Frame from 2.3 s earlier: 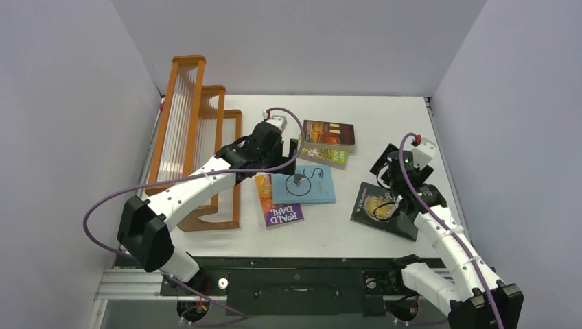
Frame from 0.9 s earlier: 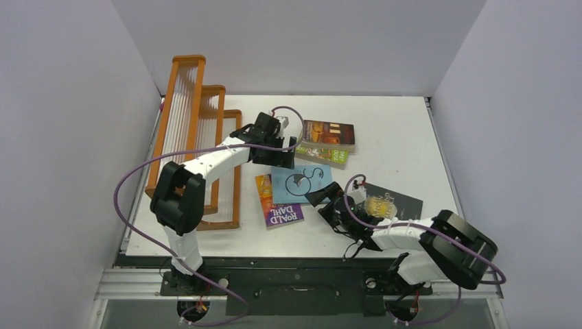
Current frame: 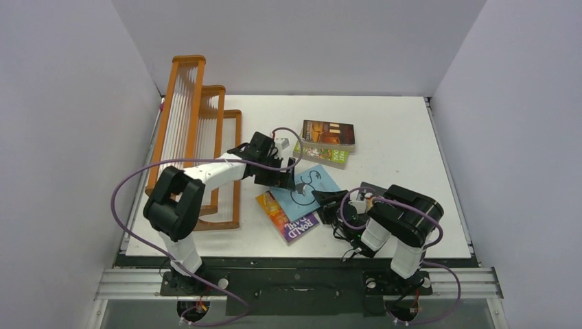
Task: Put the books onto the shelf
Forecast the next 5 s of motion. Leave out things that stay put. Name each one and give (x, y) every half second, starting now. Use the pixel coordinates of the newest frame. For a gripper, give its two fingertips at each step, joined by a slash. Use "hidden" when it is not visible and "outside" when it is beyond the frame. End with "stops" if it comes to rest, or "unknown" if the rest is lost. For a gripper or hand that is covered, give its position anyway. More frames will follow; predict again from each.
light blue book: (306, 192) (303, 187) (303, 185) (295, 182) (273, 175) (260, 176) (255, 182) (248, 186) (241, 188) (236, 190) (238, 192)
wooden tiered shelf: (195, 150) (195, 150) (195, 150) (195, 150) (195, 150) (201, 149) (213, 148) stops
robot's left gripper: (274, 185)/(295, 189) (276, 189)/(297, 193) (273, 174)/(296, 179) (236, 127)/(266, 133) (160, 118)/(192, 106) (153, 118)/(179, 104) (190, 110)/(215, 102) (177, 108)/(205, 99) (158, 100)/(191, 88) (177, 113)/(208, 102) (177, 117)/(207, 106)
robot's right gripper: (313, 191)/(315, 201) (321, 191)/(323, 196) (314, 183)/(316, 185) (308, 176)/(311, 177) (277, 165)/(279, 166) (271, 168)/(274, 169) (266, 175)/(268, 176) (257, 180)/(259, 181) (252, 179)/(254, 181) (244, 183)/(247, 185) (246, 184)/(254, 188)

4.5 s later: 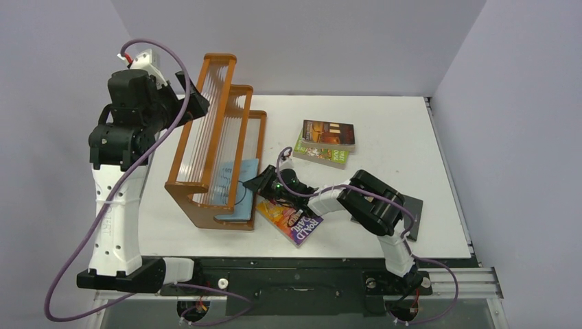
purple and orange Roald Dahl book: (290, 215) (290, 215) (290, 215) (290, 215) (290, 215) (290, 215) (290, 215) (290, 215) (291, 213) (295, 210) (299, 207)
robot's left gripper: (177, 113)/(207, 102) (178, 117)/(208, 106) (180, 117)/(210, 106) (181, 117)/(211, 107) (181, 117)/(211, 107) (182, 118)/(212, 108) (190, 121)/(220, 113) (269, 176)/(298, 182) (277, 222)/(304, 228) (272, 228)/(299, 229) (279, 214)/(304, 218)
robot's right gripper: (245, 183)/(247, 185) (246, 184)/(255, 188) (253, 184)/(271, 188) (258, 186)/(264, 187) (256, 189)/(260, 189) (253, 189)/(256, 189) (269, 180)/(282, 183) (327, 192)/(341, 196) (319, 188)/(331, 192) stops

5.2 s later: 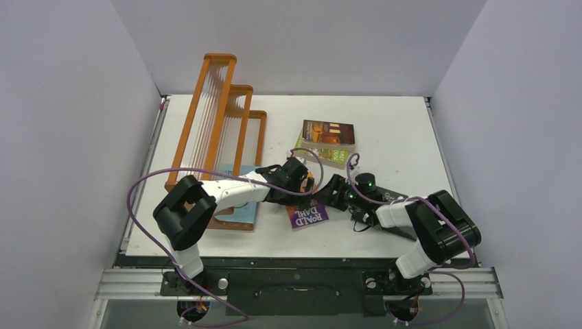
purple and orange Roald Dahl book: (304, 201) (299, 204) (304, 204) (304, 199) (305, 194) (306, 191) (306, 190) (308, 192) (301, 189) (281, 172) (266, 179)
robot's left gripper: (282, 201)/(306, 206) (278, 196)/(302, 202) (287, 202)/(294, 203) (290, 194)/(291, 194) (292, 190)/(293, 189) (294, 184)/(295, 184) (293, 186)/(294, 186) (292, 188)/(293, 188) (280, 167)/(303, 169) (201, 110)/(235, 111) (172, 137)/(202, 126)
robot's right gripper: (312, 196)/(322, 200) (310, 203)/(318, 208) (313, 198)/(322, 205) (315, 196)/(323, 202) (315, 190)/(320, 197) (315, 190)/(320, 198) (313, 196)/(316, 202) (308, 197)/(309, 198) (310, 198)/(311, 200) (282, 176)/(283, 178) (264, 181)/(265, 183)

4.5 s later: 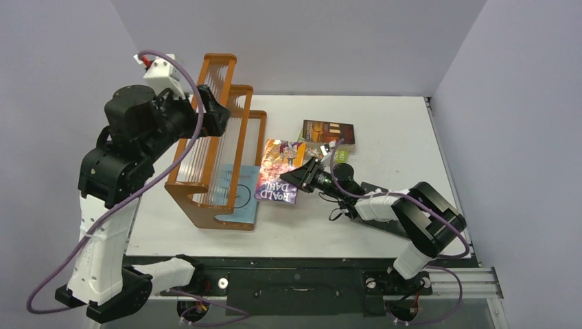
purple and orange Roald Dahl book: (280, 171) (265, 179) (250, 187) (245, 191) (242, 193) stops
robot's left gripper: (196, 110)/(230, 111) (172, 137)/(202, 127) (173, 136)/(203, 126) (177, 138)/(206, 128) (180, 139)/(209, 129) stops
robot's right gripper: (281, 176)/(282, 177) (263, 181)/(265, 183) (247, 186)/(249, 188) (248, 190)/(260, 195) (256, 195)/(259, 196) (248, 198)/(251, 199) (243, 196)/(255, 200) (252, 204)/(262, 205) (256, 201)/(261, 202) (253, 199)/(257, 200) (266, 179)/(273, 181)

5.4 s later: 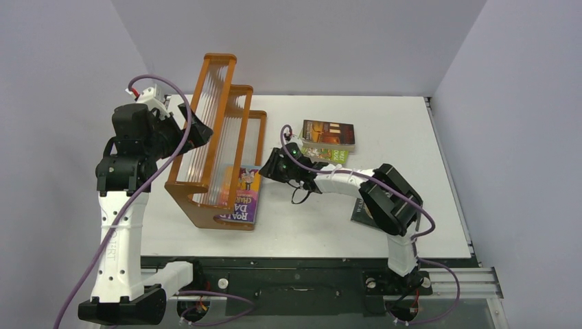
black book with gold emblem: (387, 211) (387, 211) (387, 211) (387, 211) (387, 211) (377, 212) (351, 214) (344, 214) (344, 214) (339, 213) (332, 210)
robot's left gripper: (184, 141)/(211, 131) (184, 141)/(211, 131) (184, 141)/(211, 131) (222, 145)/(251, 145) (278, 156)/(306, 165) (315, 178)/(341, 190) (299, 174)/(325, 183) (310, 193)/(334, 200) (313, 198)/(335, 203) (320, 200)/(343, 203) (316, 196)/(338, 198)
robot's right gripper: (260, 172)/(267, 174) (257, 176)/(261, 177) (258, 175)/(265, 177) (330, 155)/(343, 164) (392, 178)/(403, 192) (411, 198)/(420, 214) (352, 177)/(367, 185) (383, 176)/(397, 189) (364, 204)/(378, 216) (354, 198)/(364, 210) (351, 199)/(357, 209)

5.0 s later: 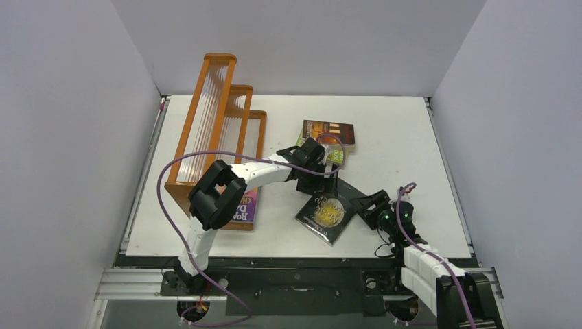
robot's left gripper: (315, 195)/(338, 198) (314, 192)/(336, 195) (319, 206)/(340, 208) (319, 207)/(339, 209) (313, 202)/(334, 205) (311, 201)/(333, 204) (312, 202)/(334, 206) (309, 205)/(331, 208) (303, 198)/(325, 199) stops
robot's right gripper: (350, 200)/(356, 210) (346, 202)/(352, 213) (358, 203)/(370, 215) (350, 212)/(361, 223) (347, 208)/(352, 218) (345, 211)/(350, 221) (354, 214)/(364, 226) (342, 206)/(352, 217) (336, 201)/(344, 211) (330, 210)/(337, 218) (340, 209)/(350, 220)

